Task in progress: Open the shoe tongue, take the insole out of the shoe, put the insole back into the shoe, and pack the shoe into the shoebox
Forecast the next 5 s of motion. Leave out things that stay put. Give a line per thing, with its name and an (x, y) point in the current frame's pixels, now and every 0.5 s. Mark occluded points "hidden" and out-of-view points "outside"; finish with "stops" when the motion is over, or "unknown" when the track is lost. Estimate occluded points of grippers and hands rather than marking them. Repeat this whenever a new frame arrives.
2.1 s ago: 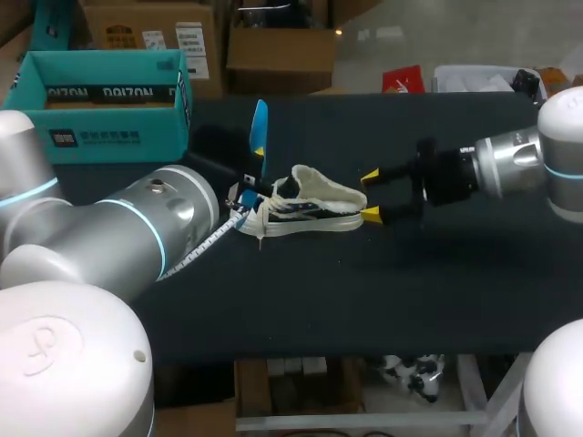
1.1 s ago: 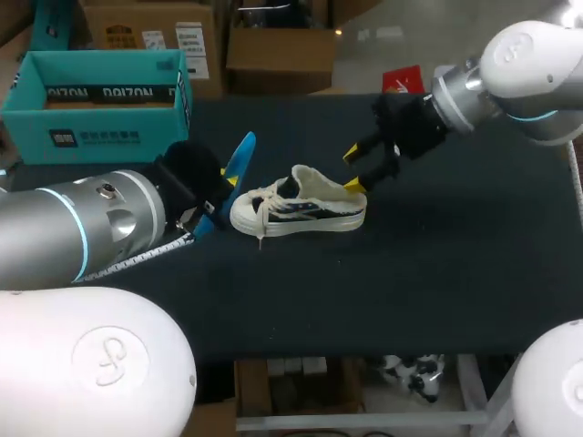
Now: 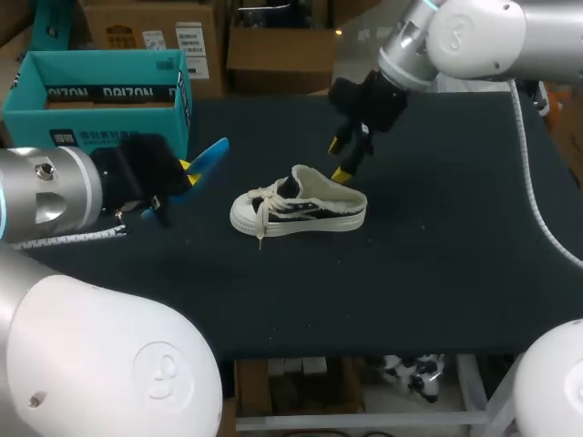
black and white canvas shoe: (299, 205) (299, 205) (299, 205) (299, 205) (300, 203) (305, 198) (311, 199) (316, 205) (318, 214) (320, 222) (321, 228)
blue insole: (186, 178) (189, 174) (183, 171) (179, 172) (181, 172) (190, 169) (198, 163) (200, 154) (195, 148) (189, 143) (183, 143)
robot's left gripper: (190, 172) (194, 164) (182, 160) (175, 161) (177, 158) (187, 154) (194, 148) (195, 139) (193, 130) (185, 125) (177, 129)
robot's right gripper: (338, 161) (339, 159) (327, 159) (319, 169) (319, 167) (323, 160) (328, 167) (325, 172) (317, 173) (313, 159) (323, 150)

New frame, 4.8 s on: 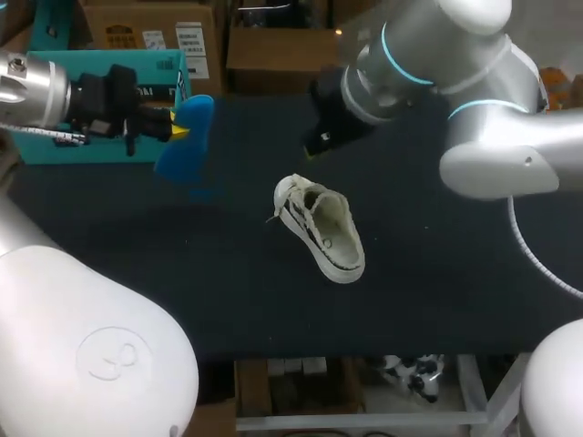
black and white canvas shoe: (321, 228) (321, 228) (321, 228) (321, 228) (321, 228) (321, 228) (322, 227) (311, 227) (307, 224) (309, 219) (310, 219)
blue insole: (186, 139) (179, 147) (179, 157) (183, 163) (192, 162) (197, 161) (199, 161) (203, 153) (203, 148) (203, 149) (216, 161)
robot's left gripper: (180, 126) (174, 134) (173, 145) (179, 150) (189, 150) (193, 148) (195, 148) (199, 138) (198, 136) (195, 135) (204, 149)
robot's right gripper: (317, 151) (323, 163) (335, 181) (338, 190) (344, 197) (346, 198) (343, 192) (327, 190) (321, 186) (325, 186) (342, 188)

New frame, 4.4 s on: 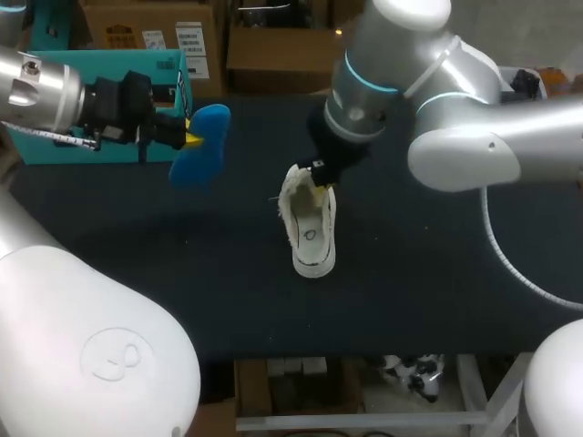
blue insole: (200, 147) (213, 159) (227, 171) (240, 183) (256, 185) (267, 191) (279, 193) (294, 198) (307, 203) (314, 206) (315, 209)
robot's left gripper: (195, 134) (201, 145) (213, 153) (230, 170) (243, 171) (253, 183) (263, 184) (277, 191) (290, 201) (298, 203) (298, 206)
robot's right gripper: (325, 185) (337, 191) (359, 182) (368, 187) (372, 192) (365, 204) (363, 203) (345, 219) (334, 222) stops

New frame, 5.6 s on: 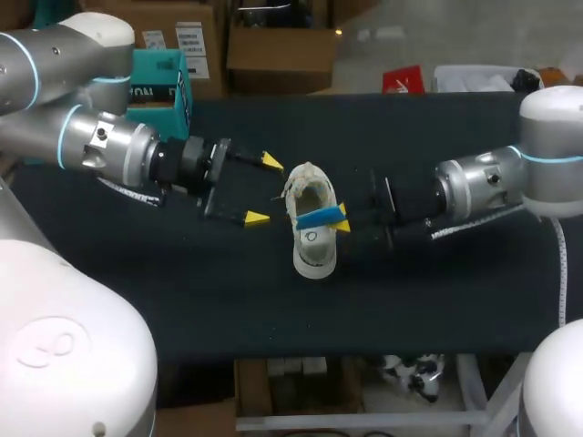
robot's left gripper: (268, 190) (250, 167) (246, 173) (243, 151) (249, 149) (252, 141) (255, 131) (250, 125) (249, 124) (247, 120) (243, 116)

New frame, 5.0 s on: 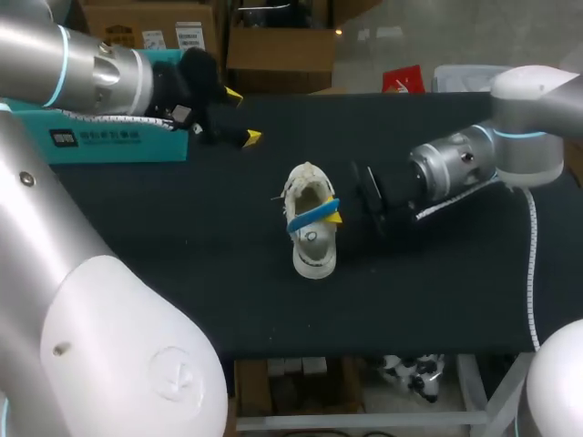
blue insole: (313, 215) (314, 214) (325, 217) (328, 219) (326, 222) (326, 223) (326, 222) (325, 221) (321, 217) stops
robot's left gripper: (243, 116) (239, 132) (232, 145) (237, 162) (261, 147) (266, 133) (267, 125) (259, 121) (235, 104) (232, 99) (229, 113)
robot's right gripper: (324, 218) (326, 216) (339, 215) (340, 224) (337, 225) (336, 224) (336, 223) (335, 223) (330, 219) stops

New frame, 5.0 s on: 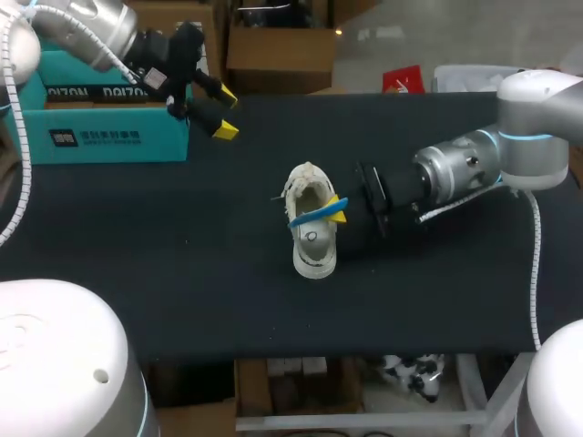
blue insole: (319, 213) (321, 212) (326, 216) (326, 218) (328, 219) (327, 218) (325, 217) (322, 217) (318, 219) (313, 222) (310, 222)
robot's left gripper: (229, 113) (227, 128) (225, 128) (237, 144) (242, 150) (240, 147) (244, 161) (250, 166) (258, 188) (279, 199) (292, 212)
robot's right gripper: (328, 217) (330, 217) (336, 222) (335, 226) (338, 227) (337, 225) (335, 224) (337, 224) (331, 223) (325, 229) (321, 230)

